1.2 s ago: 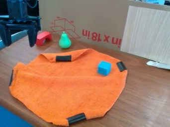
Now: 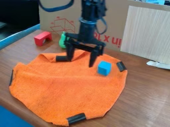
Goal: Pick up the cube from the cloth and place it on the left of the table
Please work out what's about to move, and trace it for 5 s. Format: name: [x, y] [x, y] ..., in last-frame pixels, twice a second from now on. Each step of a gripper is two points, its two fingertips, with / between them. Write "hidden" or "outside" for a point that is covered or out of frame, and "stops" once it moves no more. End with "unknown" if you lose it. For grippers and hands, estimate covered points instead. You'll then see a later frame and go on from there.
blue cube: [104, 68] [104, 68] [104, 68] [104, 68] [104, 68] [103, 68] [92, 60] [75, 50] [45, 44] [17, 39] [4, 49]
black gripper: [69, 60]/[91, 67] [88, 65]/[108, 73] [96, 66]/[116, 74] [93, 64]/[112, 71] [93, 64]/[112, 71] [95, 66]/[109, 71] [84, 59]/[98, 62] [67, 50]/[81, 52] [37, 44]/[51, 45] [9, 40]/[24, 39] [2, 51]/[10, 49]

